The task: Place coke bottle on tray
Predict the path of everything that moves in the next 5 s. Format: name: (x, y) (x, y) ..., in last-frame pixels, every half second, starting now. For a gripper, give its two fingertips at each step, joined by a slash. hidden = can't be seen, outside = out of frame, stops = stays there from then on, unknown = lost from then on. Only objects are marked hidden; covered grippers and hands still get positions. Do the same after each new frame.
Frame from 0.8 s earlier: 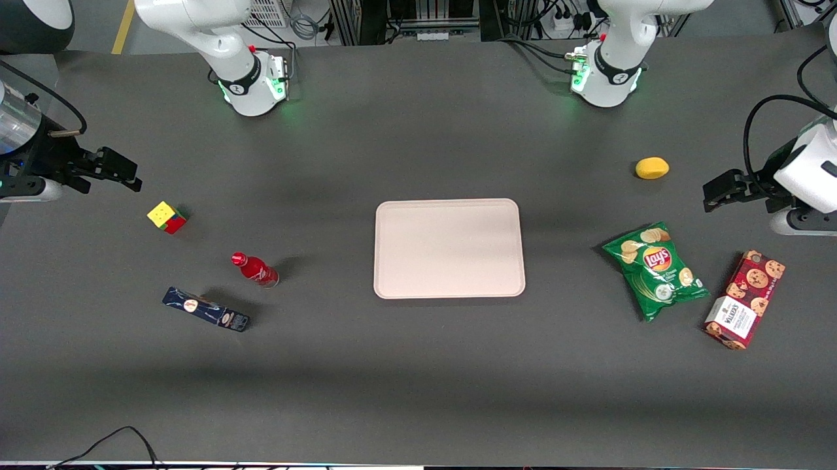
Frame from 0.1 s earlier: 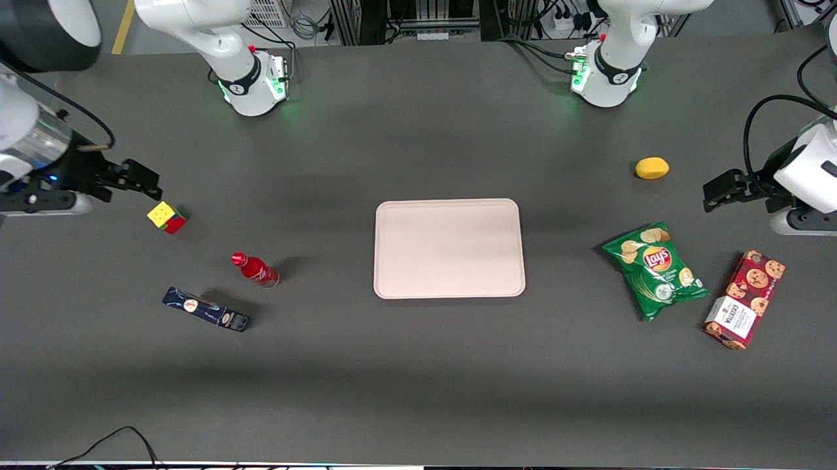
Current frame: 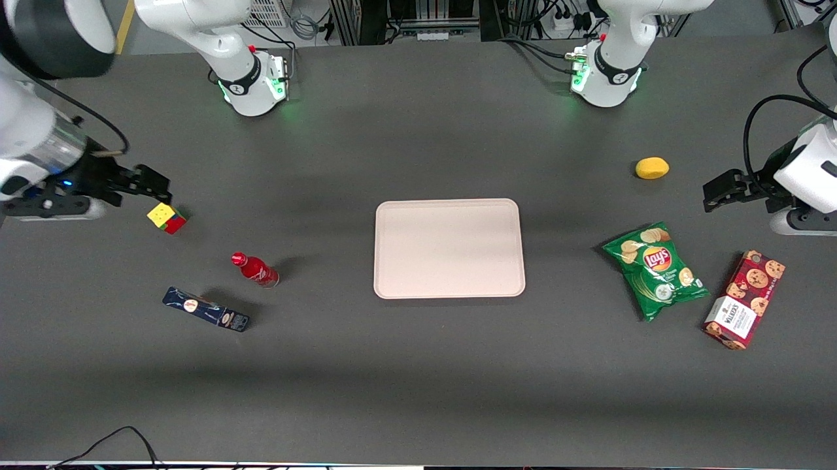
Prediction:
red coke bottle: (256, 269) (256, 269) (256, 269) (256, 269) (257, 269) (260, 270) (255, 266) (251, 253) (299, 220) (338, 230) (377, 241)
gripper: (125, 204)/(171, 203) (190, 233)/(230, 231) (215, 259)/(253, 257) (226, 264)/(262, 262) (232, 265)/(261, 263) (242, 265)/(254, 265) (236, 264)/(249, 263) (230, 248)/(245, 247) (277, 210)/(293, 209) (348, 214)/(364, 215) (380, 236)/(394, 239)

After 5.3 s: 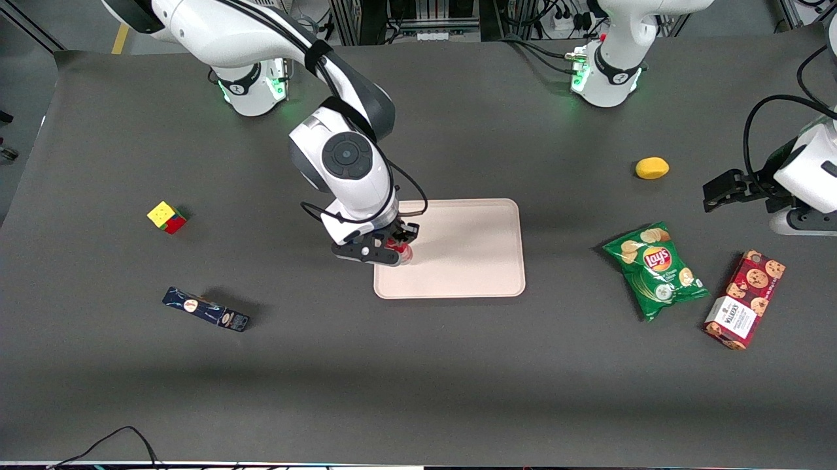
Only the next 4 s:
gripper: (388, 241)/(401, 243) (387, 240)/(400, 243) (388, 241)/(400, 243) (379, 239)/(410, 244) (375, 238)/(413, 245) (327, 238)/(370, 243) (240, 226)/(288, 228) (135, 196)/(183, 196) (88, 199)/(134, 199)

